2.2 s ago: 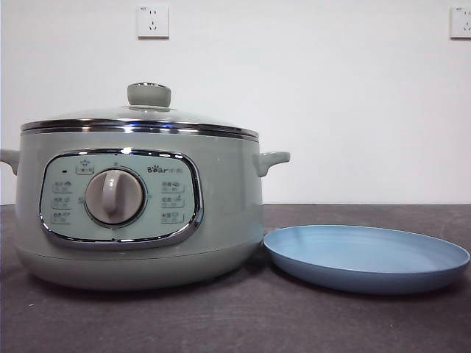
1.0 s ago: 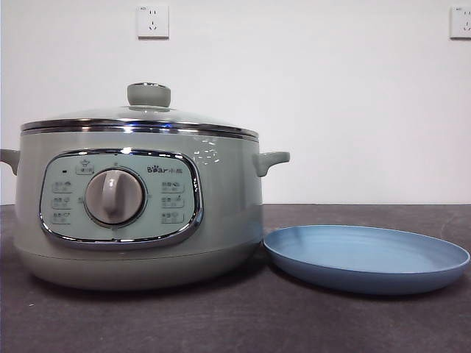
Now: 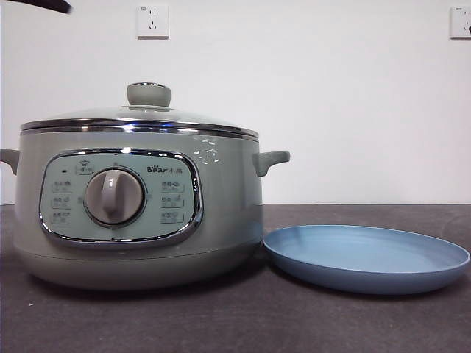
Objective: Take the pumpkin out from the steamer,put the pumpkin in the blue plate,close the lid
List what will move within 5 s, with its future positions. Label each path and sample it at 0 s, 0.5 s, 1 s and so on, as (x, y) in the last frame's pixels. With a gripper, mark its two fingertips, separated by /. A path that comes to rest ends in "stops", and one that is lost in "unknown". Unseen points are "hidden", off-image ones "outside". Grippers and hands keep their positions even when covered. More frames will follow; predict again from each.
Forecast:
glass steamer lid with knob: (141, 116) (141, 116) (141, 116) (140, 115) (129, 85) (99, 9) hidden hidden hidden (63, 0) (68, 0)
small orange pumpkin: hidden hidden hidden hidden hidden hidden hidden hidden hidden (341, 39) (367, 124)
left gripper: (70, 10)/(81, 0) (133, 66)/(174, 44) (125, 105)/(176, 94) (131, 102)/(168, 96) (130, 98)/(167, 91) outside outside outside outside outside outside
right gripper: (469, 29)/(470, 31) (469, 29)/(470, 31) outside outside outside (369, 29)/(372, 33) (226, 60)/(258, 74) (133, 125)/(200, 143) (120, 182)/(186, 189) (243, 90)/(313, 82) (323, 138)/(395, 118)

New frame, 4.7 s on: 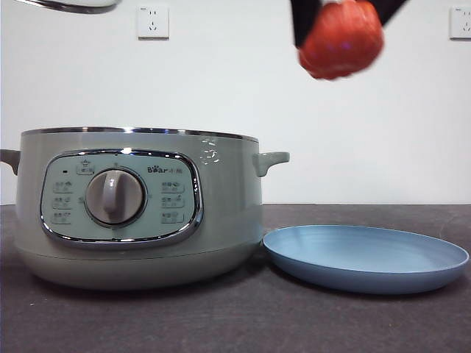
glass steamer lid with knob: (63, 0) (70, 0) (73, 1) (78, 2) (99, 38) (136, 102) (144, 117) stops
small orange pumpkin: (341, 39) (378, 160) (376, 201) (373, 238) stops
left gripper: outside outside outside outside outside (137, 104)/(173, 99) (136, 105)/(181, 99) (121, 55)/(155, 39) (58, 14)/(74, 6) (19, 40)/(18, 34) (10, 55)/(5, 48)
right gripper: (299, 47)/(372, 33) (333, 176)/(405, 154) (331, 211)/(403, 197) (324, 240)/(403, 232) (327, 141)/(400, 151) (359, 75)/(433, 87) (369, 63)/(444, 75) (376, 62)/(446, 73) (393, 23)/(411, 29) (404, 46)/(408, 52) (410, 65)/(413, 71)

